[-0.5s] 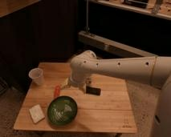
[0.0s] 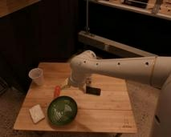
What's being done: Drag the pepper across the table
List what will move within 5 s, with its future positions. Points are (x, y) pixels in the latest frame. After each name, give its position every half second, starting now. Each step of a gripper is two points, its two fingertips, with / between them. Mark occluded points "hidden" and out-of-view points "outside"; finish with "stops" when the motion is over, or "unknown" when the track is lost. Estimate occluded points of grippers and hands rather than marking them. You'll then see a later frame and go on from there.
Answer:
robot's right gripper: (81, 92)/(61, 90) (81, 92)/(61, 90) (81, 92)/(61, 90) (80, 95)/(60, 92) (79, 96)/(61, 93) (79, 97)/(61, 94) (79, 98)/(61, 95) (78, 96)/(59, 94) (68, 91)/(49, 91) (65, 90)/(47, 90) (65, 89)/(48, 90)

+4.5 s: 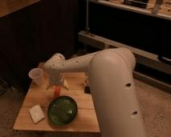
robot's right gripper: (65, 90)/(47, 90) (65, 89)/(48, 90) (64, 91)/(46, 92) (62, 91)/(45, 92) (61, 92)/(49, 93) (56, 93)/(52, 93) stops

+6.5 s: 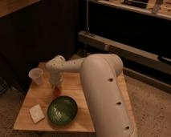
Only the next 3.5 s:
red pepper: (57, 91) (59, 91) (62, 91) (64, 91) (66, 91) (69, 92) (72, 94) (74, 94)
robot's right gripper: (57, 90)/(53, 91) (59, 90)/(55, 90) (61, 90)/(57, 90) (64, 91)/(60, 90) (66, 90)/(62, 90) (69, 91)/(65, 91) (72, 93)/(68, 92) (74, 93)/(70, 93)

